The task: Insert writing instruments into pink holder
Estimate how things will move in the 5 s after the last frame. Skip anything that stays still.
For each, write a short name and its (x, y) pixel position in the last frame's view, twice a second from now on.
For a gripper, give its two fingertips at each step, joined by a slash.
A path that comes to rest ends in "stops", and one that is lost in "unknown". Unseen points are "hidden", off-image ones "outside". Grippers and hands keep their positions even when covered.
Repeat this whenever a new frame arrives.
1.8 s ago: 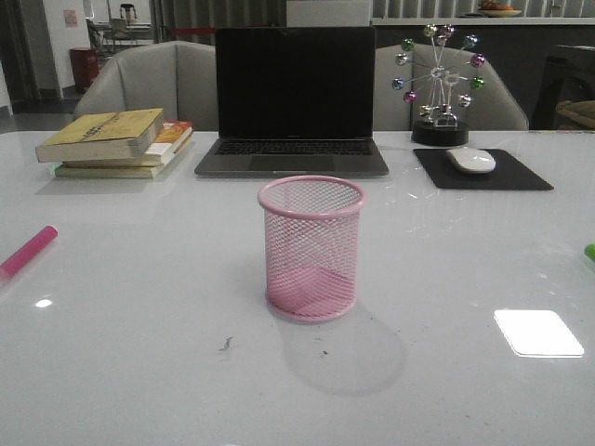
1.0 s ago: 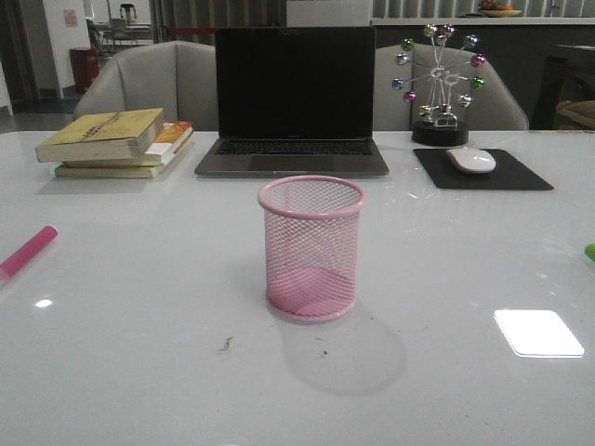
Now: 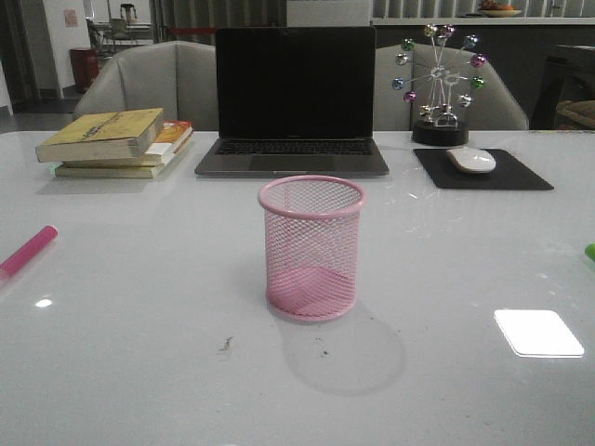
green marker pen: (592, 253) (592, 253) (592, 253) (592, 253) (592, 253) hidden (571, 162) (461, 79) (361, 143) (300, 191) (302, 214)
robot's right gripper: outside outside outside outside outside (588, 259)/outside (581, 203)/outside outside (294, 36)/(321, 33) (273, 151)/(313, 139) (348, 36)/(399, 25)

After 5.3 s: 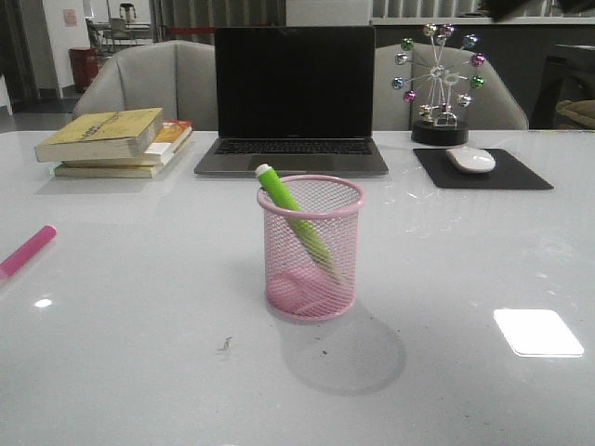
pink marker pen: (23, 256) (23, 256) (23, 256) (23, 256) (23, 256) (22, 257) (19, 260) (89, 118) (215, 100) (320, 108) (335, 206)
robot's left gripper: outside outside outside outside/(18, 229) outside/(51, 240) (6, 245)/(51, 248) (21, 245)/(39, 246) (109, 67)/(128, 68) outside (341, 75)/(364, 78) (338, 116)/(379, 124)
robot's right gripper: (525, 15)/(585, 8) outside stops

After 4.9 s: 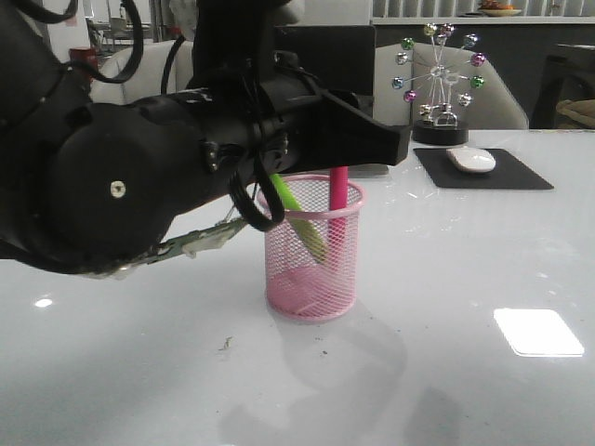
pink marker pen: (337, 200) (324, 230) stops
robot's left gripper: (340, 116)/(377, 124) (322, 40)/(367, 48) (29, 101)/(57, 120) outside outside outside outside outside outside outside outside

